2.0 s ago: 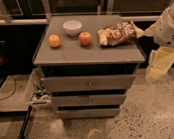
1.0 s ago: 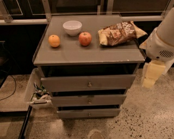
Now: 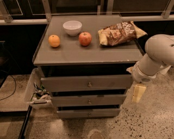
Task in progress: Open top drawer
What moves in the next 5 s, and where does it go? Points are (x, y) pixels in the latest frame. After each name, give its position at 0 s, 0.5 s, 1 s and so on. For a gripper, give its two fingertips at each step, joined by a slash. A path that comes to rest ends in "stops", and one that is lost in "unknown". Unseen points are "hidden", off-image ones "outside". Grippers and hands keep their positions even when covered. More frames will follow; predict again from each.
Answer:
robot gripper with yellow fingers: (126, 70)/(135, 102) (126, 70)/(134, 103) (124, 69)/(130, 101) (121, 67)/(126, 100) (119, 67)/(123, 99) (116, 68)/(121, 100) (112, 69)/(117, 100) (112, 71)/(116, 98) (111, 73)/(114, 92) (111, 75)/(111, 87) (110, 77)/(111, 87)

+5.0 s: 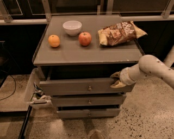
gray wooden drawer: (88, 80) (88, 80) (88, 80) (88, 81) (88, 82) (89, 85) (89, 86) stops
robot gripper with yellow fingers: (110, 77)/(111, 87) (110, 77)/(111, 87) (113, 77)/(115, 92) (118, 76)/(120, 100) (123, 79)/(122, 100) (123, 84)/(123, 96) (123, 86)/(124, 95) (123, 85)/(123, 95) (122, 85)/(122, 95) (117, 81)/(121, 102) (113, 76)/(120, 109)

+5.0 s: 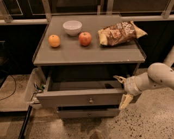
gray wooden drawer: (89, 87) (89, 87) (89, 87) (89, 88) (89, 88) (89, 88) (89, 89) stops
robot gripper with yellow fingers: (113, 76)/(120, 109) (113, 80)/(118, 106) (114, 84)/(117, 103) (115, 88)/(116, 100) (115, 89)/(116, 99) (115, 90)/(116, 100) (116, 91)/(117, 102) (117, 94)/(118, 104) (117, 95)/(119, 105) (117, 94)/(118, 104) (115, 93)/(117, 106)

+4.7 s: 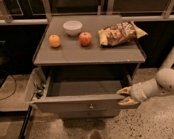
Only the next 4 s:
gray wooden drawer: (89, 90) (89, 90) (89, 92) (89, 94) (89, 95) (89, 95) stops
robot gripper with yellow fingers: (117, 93)/(118, 103) (114, 93)/(117, 107) (115, 97)/(118, 110) (117, 100)/(120, 111) (118, 101)/(121, 112) (119, 102)/(122, 112) (119, 97)/(127, 119) (118, 89)/(132, 125) (116, 79)/(131, 118)

